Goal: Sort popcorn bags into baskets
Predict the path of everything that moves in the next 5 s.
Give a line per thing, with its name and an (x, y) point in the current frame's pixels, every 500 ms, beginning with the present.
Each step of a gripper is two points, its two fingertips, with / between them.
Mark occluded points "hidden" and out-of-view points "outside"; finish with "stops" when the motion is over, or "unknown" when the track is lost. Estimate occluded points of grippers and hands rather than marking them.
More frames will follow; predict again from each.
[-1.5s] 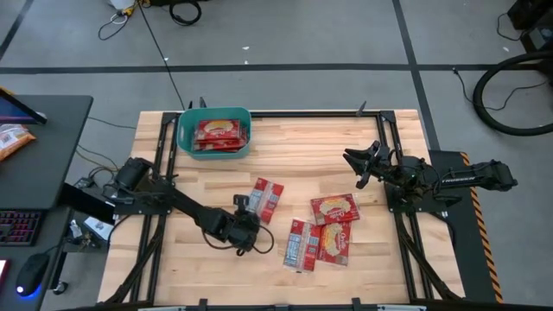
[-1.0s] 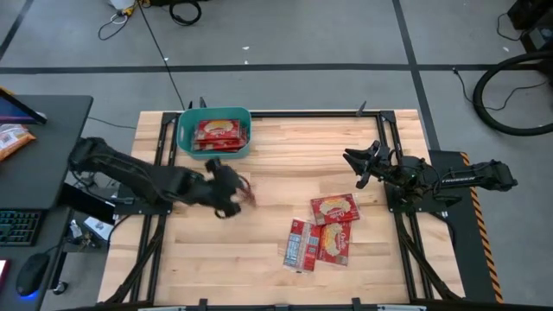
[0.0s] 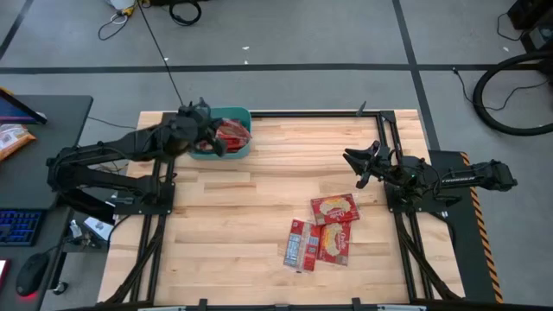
red popcorn bag: (228, 134) (226, 130) (224, 126) (219, 125) (214, 127) stops
red popcorn bag: (335, 209) (335, 209) (335, 209) (335, 209) (335, 209) (335, 209) (335, 209) (335, 209) (335, 209) (333, 207) (323, 199)
left gripper: (213, 136)/(215, 139) (213, 135)/(214, 137) (212, 133)/(214, 134) (207, 133)/(209, 133) (199, 134)/(205, 131) (195, 134)/(210, 128) (217, 136)/(225, 150) (252, 169)/(254, 186) (285, 201)/(284, 216) (308, 204)/(303, 218) (303, 199)/(299, 209)

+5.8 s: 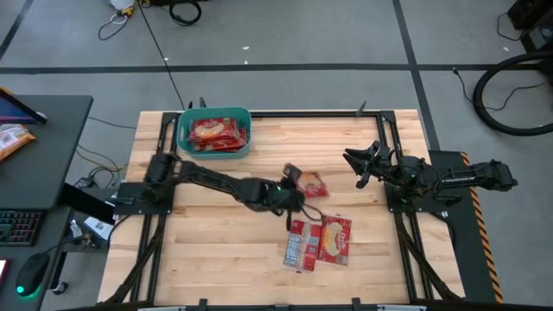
red popcorn bag: (307, 186) (272, 160) (237, 135) (220, 118) (223, 117) (215, 117) (209, 118) (208, 121) (208, 124) (214, 128) (215, 128)
left gripper: (295, 190)/(294, 194) (262, 164)/(263, 168) (230, 139)/(232, 142) (212, 122)/(214, 124) (211, 120)/(214, 121) (204, 120)/(206, 120) (198, 122)/(201, 121) (198, 123)/(202, 123) (200, 126)/(204, 126) (210, 135)/(212, 137) (225, 138)/(227, 140)

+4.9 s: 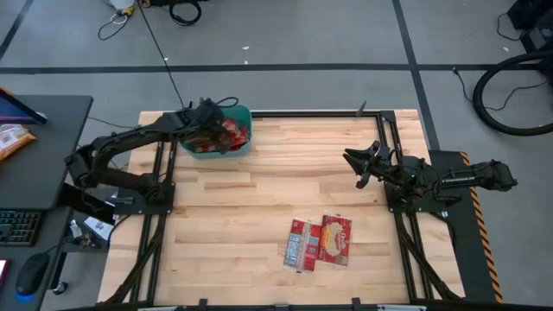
red popcorn bag: (302, 246) (302, 246) (302, 246) (302, 246) (302, 246) (302, 246) (302, 246) (302, 246) (302, 250) (296, 237) (290, 225)
left gripper: (223, 138)/(225, 141) (235, 136)/(236, 139) (238, 133)/(239, 135) (235, 128)/(236, 131) (245, 153)/(246, 159) (264, 198)/(264, 210) (287, 221)/(286, 237) (293, 219)/(292, 235) (294, 229)/(294, 235) (287, 222)/(287, 227) (281, 215)/(281, 219)

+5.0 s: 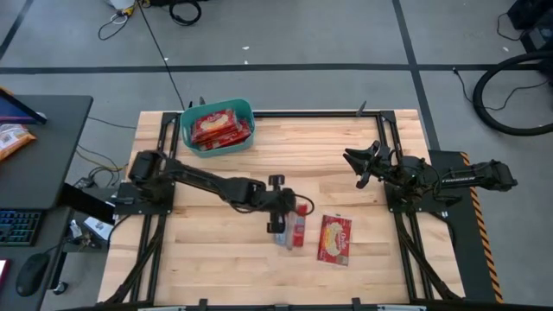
red popcorn bag: (290, 225) (258, 188) (222, 153) (202, 130) (206, 123) (214, 123) stops
red popcorn bag: (334, 240) (334, 240) (334, 240) (334, 240) (334, 240) (334, 240) (334, 240) (334, 240) (334, 240) (334, 240) (320, 225)
left gripper: (281, 215)/(281, 219) (250, 187)/(251, 191) (218, 156)/(219, 159) (200, 129)/(202, 131) (205, 116)/(208, 118) (219, 117)/(221, 119) (227, 118)/(232, 126) (250, 136)/(255, 150) (285, 174)/(287, 190) (321, 215)/(320, 231) (310, 209)/(308, 221)

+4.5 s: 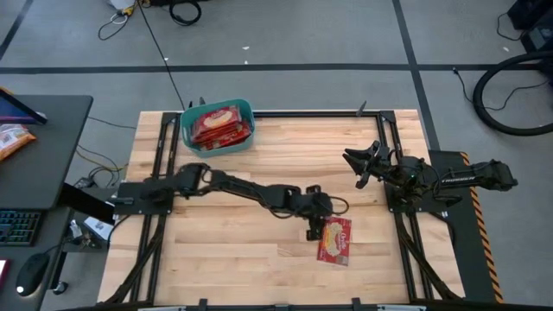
red popcorn bag: (334, 240) (320, 225) (306, 209) (291, 194) (290, 194) (290, 192) (290, 189) (291, 186) stops
left gripper: (321, 215)/(320, 231) (310, 209)/(308, 221) (298, 203)/(297, 210) (286, 197)/(285, 200) (286, 193)/(282, 203) (285, 189)/(280, 202) (282, 186)/(279, 196) stops

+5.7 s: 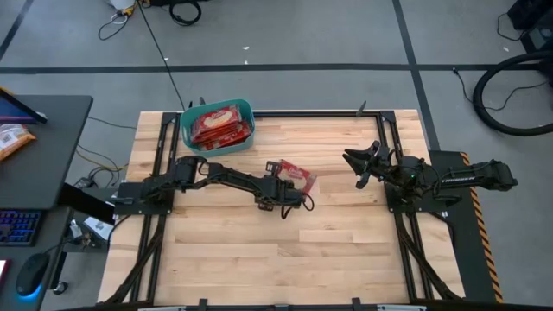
red popcorn bag: (293, 179) (280, 165) (266, 152) (251, 141) (235, 130) (223, 121) stops
left gripper: (281, 185)/(280, 188) (268, 171)/(267, 174) (255, 157)/(255, 160) (240, 146)/(242, 147) (224, 135)/(230, 134) (213, 129)/(221, 127) (224, 141)/(228, 143) (234, 153)/(235, 160) (232, 158)/(232, 165) (222, 166)/(222, 170) (207, 168)/(207, 170)

